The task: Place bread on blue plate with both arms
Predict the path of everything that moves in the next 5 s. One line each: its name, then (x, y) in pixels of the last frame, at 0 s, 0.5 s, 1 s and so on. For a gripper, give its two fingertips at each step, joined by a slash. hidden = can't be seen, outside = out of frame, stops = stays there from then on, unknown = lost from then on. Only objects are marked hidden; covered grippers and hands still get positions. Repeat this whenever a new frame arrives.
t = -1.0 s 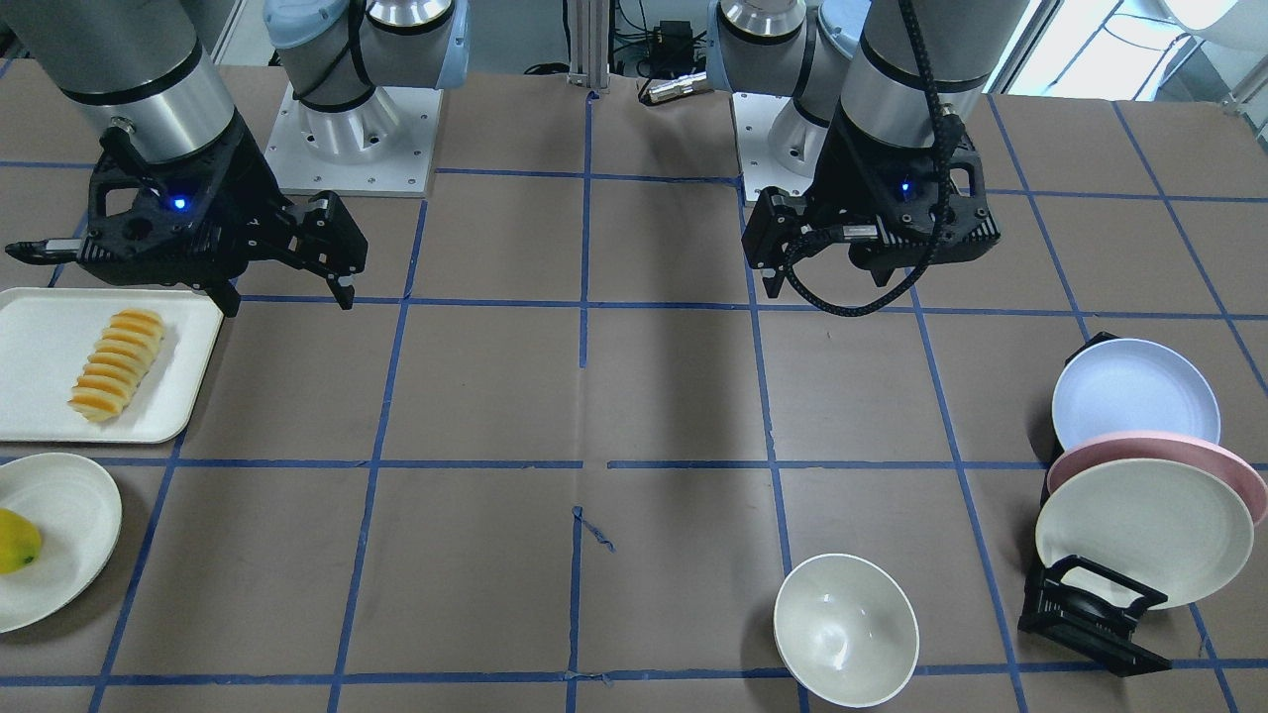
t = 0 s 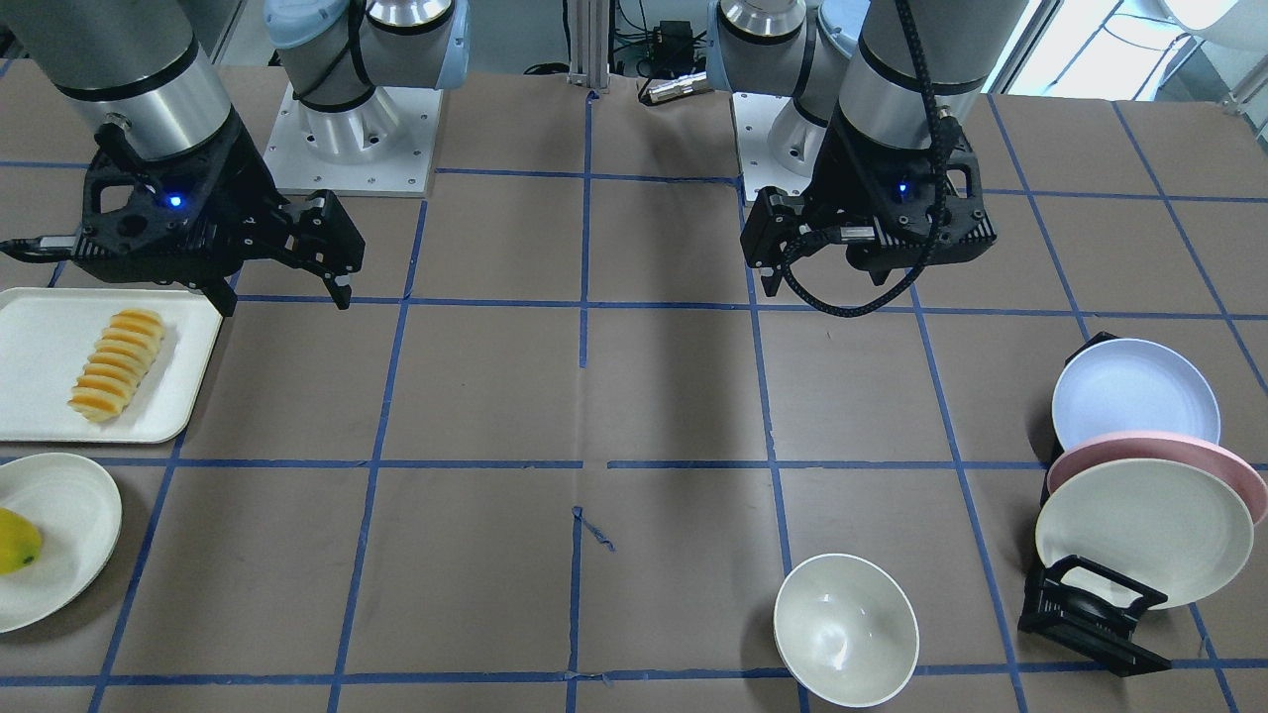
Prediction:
robot's left gripper: (870, 278)/(773, 288) (869, 282)/(772, 292) (904, 288)/(810, 302) (1040, 267)/(960, 298) (1218, 241)/(1159, 277) (1264, 265)/(1223, 301) (1204, 321)/(1169, 357) (1189, 340)/(1161, 372) (1183, 350)/(1160, 376) (1177, 359)/(1161, 377) (1172, 368)/(1172, 368)
robot's right gripper: (343, 303)/(239, 309) (343, 302)/(239, 308) (336, 306)/(232, 314) (250, 315)/(151, 320) (140, 329)/(50, 332) (121, 348)/(45, 353) (138, 363)/(69, 366) (149, 367)/(84, 370) (141, 368)/(93, 370) (113, 374)/(99, 375) (100, 372)/(86, 373)

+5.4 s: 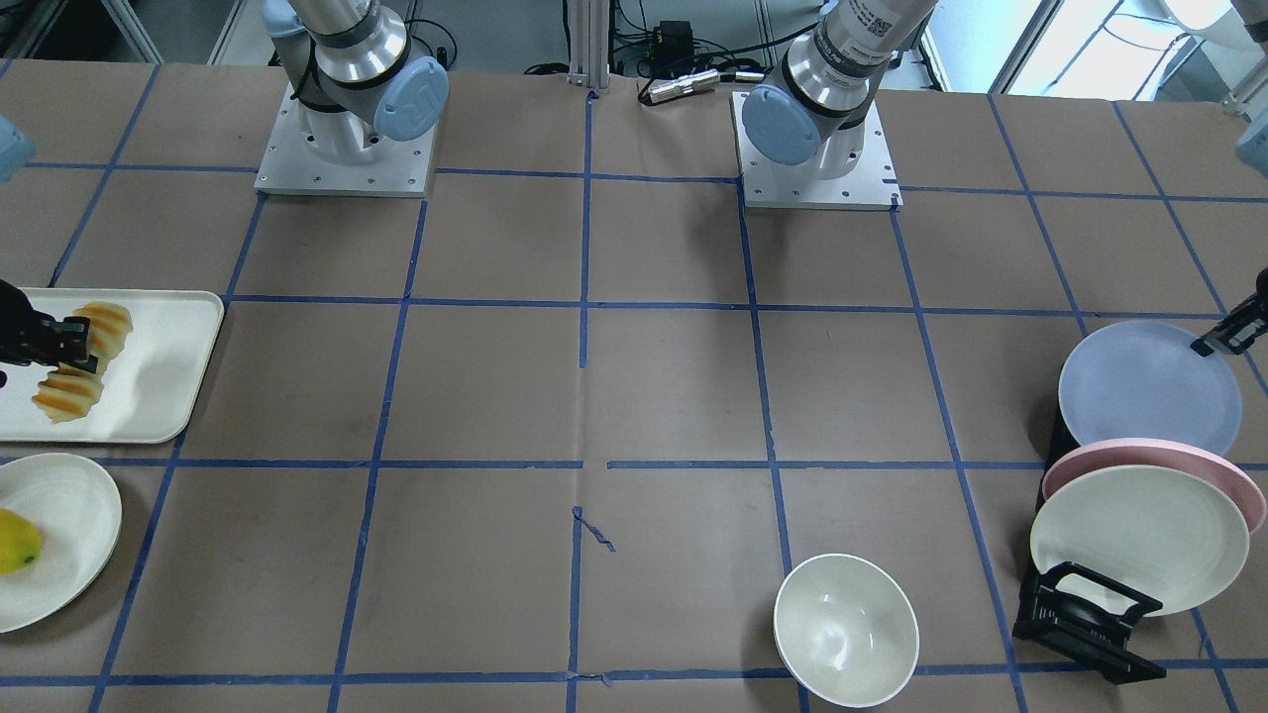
ridged yellow bread: (83, 360) (77, 365) (70, 370) (67, 377) (81, 387) (160, 396) (238, 404) (369, 419) (537, 438) (574, 448) (596, 456)
blue plate: (1149, 390) (1115, 366) (1081, 342) (997, 350) (743, 469) (676, 467) (609, 464) (580, 463) stops
robot's left gripper: (1198, 351)/(1198, 351) outside outside (1084, 295)/(1084, 295) (813, 414)/(813, 414) (678, 435)/(678, 435) (657, 441)/(657, 441) (740, 415)/(681, 422) (823, 307)/(730, 315) (851, 263)/(755, 273) (863, 270)/(769, 281)
robot's right gripper: (94, 366)/(84, 367) (86, 364)/(77, 365) (77, 371)/(67, 372) (83, 383)/(72, 384) (88, 394)/(76, 395) (138, 404)/(126, 405) (227, 409)/(216, 409) (374, 436)/(363, 437) (548, 444)/(538, 444) (597, 444)/(586, 444) (609, 462)/(549, 465)

